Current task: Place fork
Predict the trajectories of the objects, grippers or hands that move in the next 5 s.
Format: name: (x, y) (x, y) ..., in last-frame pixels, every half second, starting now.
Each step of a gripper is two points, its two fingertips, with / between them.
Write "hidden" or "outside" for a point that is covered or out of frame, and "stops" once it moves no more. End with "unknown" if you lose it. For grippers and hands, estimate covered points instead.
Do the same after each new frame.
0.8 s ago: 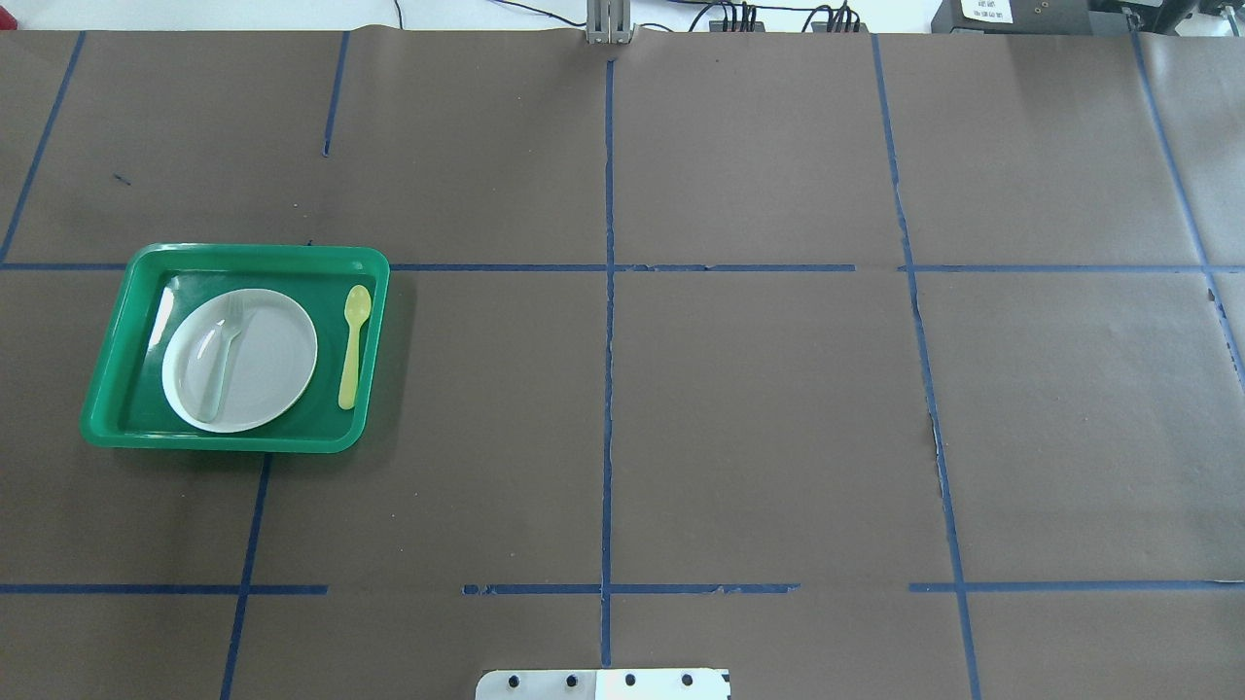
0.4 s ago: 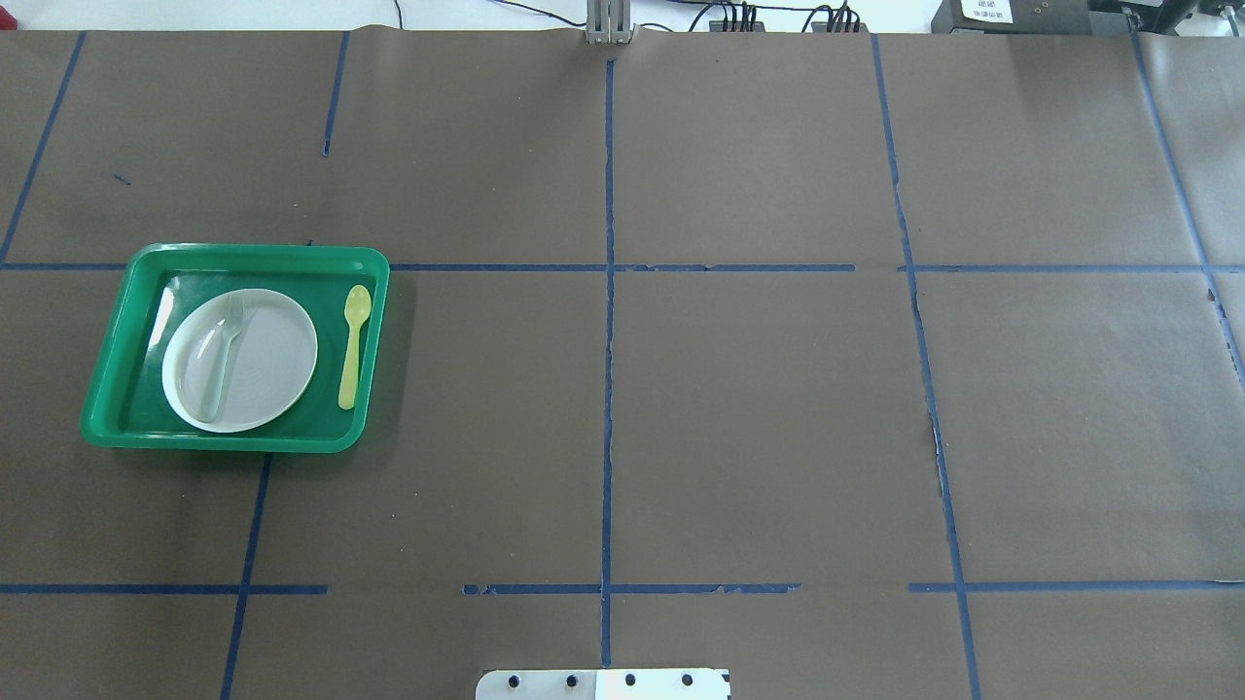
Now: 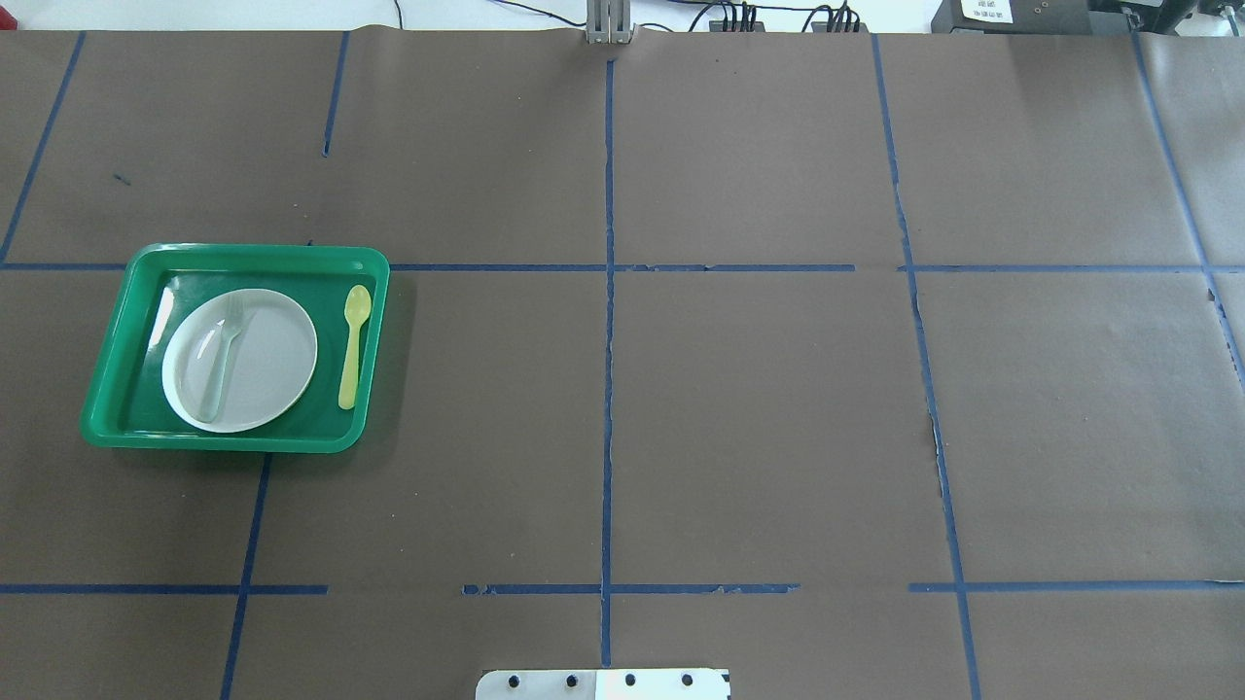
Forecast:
robot's left gripper: outside outside (20, 275)/(101, 278) (141, 317)/(214, 316) (175, 345)/(243, 347) (190, 351)/(253, 353) (195, 352)/(251, 354) (198, 354)/(249, 356) (205, 356)/(245, 357) (221, 356)/(235, 356) (225, 351)/(236, 351)

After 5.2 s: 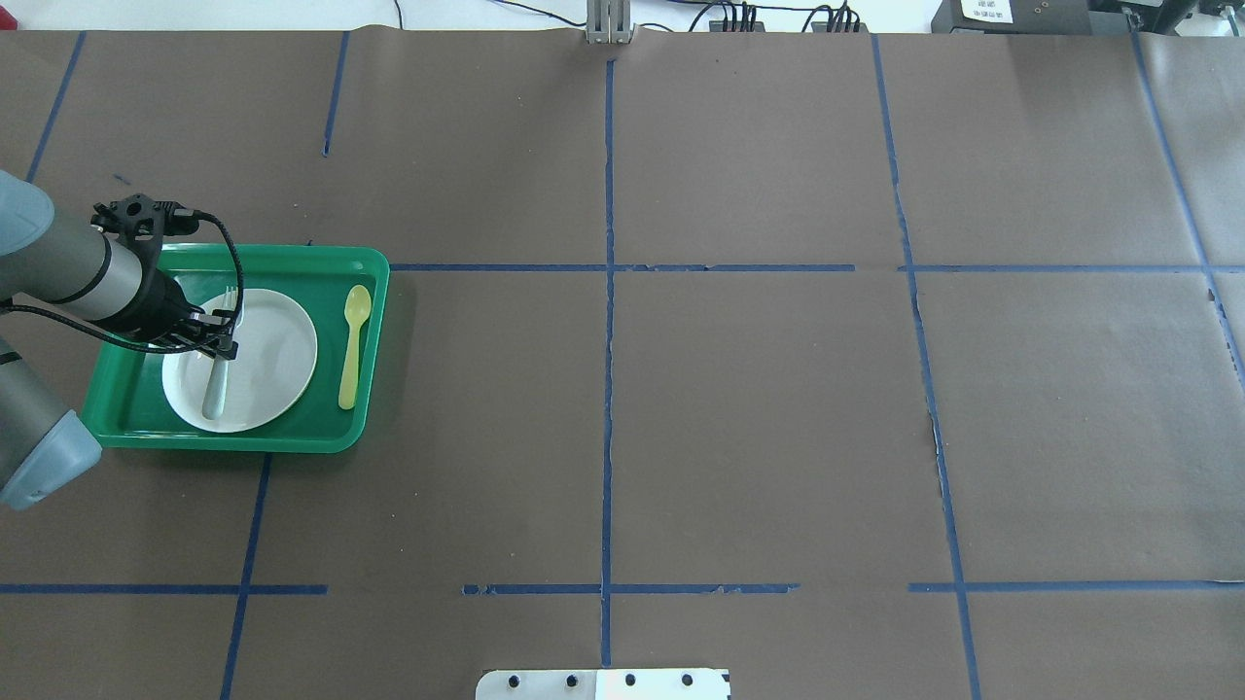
pale translucent plastic fork: (222, 354) (173, 351) (144, 352) (138, 354) (147, 356) stops
robot's left gripper: (220, 351)/(231, 352) (169, 349)/(180, 350) (133, 348)/(145, 349) (132, 349)/(146, 350) (108, 337)/(169, 343) (56, 265)/(126, 280) outside outside outside outside outside

